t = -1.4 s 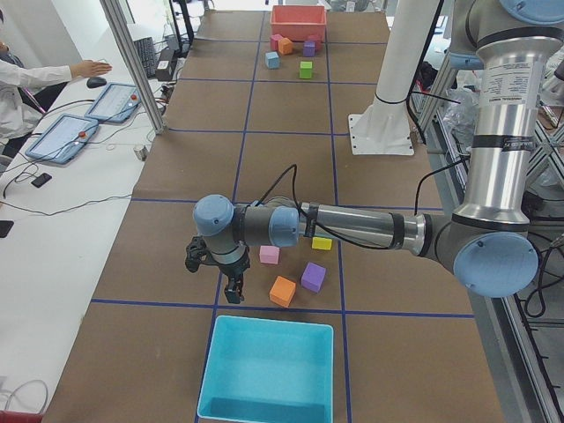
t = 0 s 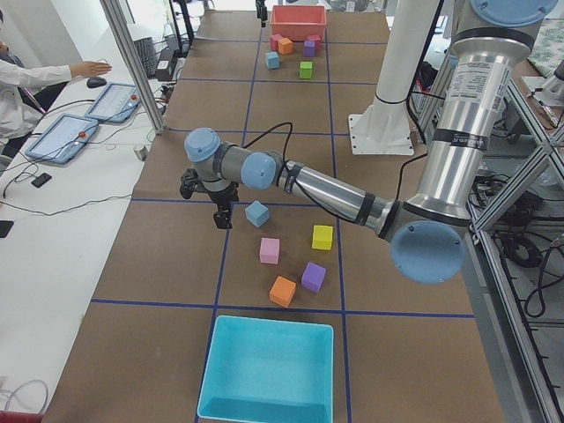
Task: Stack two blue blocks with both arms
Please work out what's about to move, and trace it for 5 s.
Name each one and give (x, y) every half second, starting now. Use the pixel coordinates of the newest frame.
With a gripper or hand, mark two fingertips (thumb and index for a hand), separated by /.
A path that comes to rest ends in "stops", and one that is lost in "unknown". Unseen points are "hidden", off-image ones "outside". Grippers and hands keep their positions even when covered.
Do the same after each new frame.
hand on the left: (4, 48)/(2, 42) (19, 48)/(17, 42) (34, 48)/(32, 41) (48, 50)/(47, 43) (58, 57)/(60, 52) (68, 65)/(74, 61) (73, 69)/(80, 66) stops
robot's left gripper: (229, 228)/(236, 203) (240, 207)/(248, 187) (243, 207)/(253, 188) (241, 211)/(253, 194) (241, 213)/(253, 196) (241, 214)/(253, 197) (241, 213)/(254, 196) (242, 213)/(254, 197) (241, 214)/(254, 198) (245, 213)/(258, 197) (250, 214)/(264, 199)
robot's right gripper: (262, 26)/(258, 17) (264, 30)/(260, 21) (267, 35)/(263, 27) (267, 47)/(264, 39) (270, 52)/(266, 44) (272, 57)/(268, 48) (273, 62)/(269, 54) (273, 64)/(269, 58) (272, 64)/(269, 59) (270, 62)/(267, 56) (264, 61)/(262, 56)

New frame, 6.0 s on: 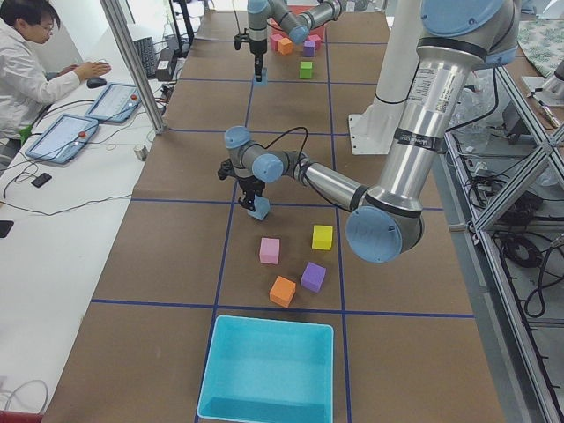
light blue block: (258, 208) (253, 183) (250, 169) (248, 164) (248, 159) (247, 152) (244, 131) (249, 126) (254, 121) (258, 115) (258, 116)
light blue block: (260, 77) (263, 95) hidden hidden hidden (263, 126) stops
robot's left gripper: (253, 211)/(260, 201) (250, 185)/(252, 175) (247, 170)/(247, 161) (247, 169)/(247, 159) (247, 167)/(247, 158) (245, 157)/(244, 147) (242, 135)/(242, 127) (250, 119)/(251, 111) (258, 115)/(258, 108) stops
robot's right gripper: (258, 80)/(259, 74) (260, 101)/(262, 94) (262, 117)/(264, 110) (261, 127)/(263, 119) (262, 129)/(264, 118) (256, 123)/(259, 111) (238, 97)/(240, 86) (230, 75)/(232, 64) (231, 70)/(231, 60) stops

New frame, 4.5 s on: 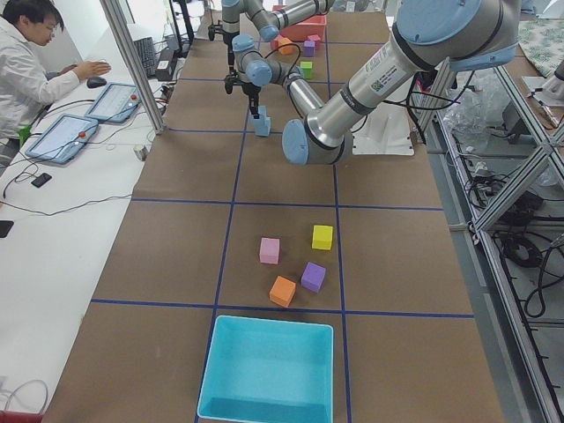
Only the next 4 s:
robot's left gripper: (257, 118)/(257, 111) (259, 118)/(259, 111) (261, 118)/(262, 111) (259, 121)/(260, 107) (261, 115)/(261, 99) (244, 132)/(246, 114) (224, 195)/(232, 174) (234, 249)/(242, 223) (258, 291)/(264, 263)
robot's right gripper: (231, 69)/(232, 59) (231, 69)/(232, 59) (231, 69)/(232, 59) (232, 64)/(231, 55) (231, 57)/(230, 48) (234, 42)/(234, 35) (253, 18)/(256, 11) (267, 4)/outside (271, 2)/outside

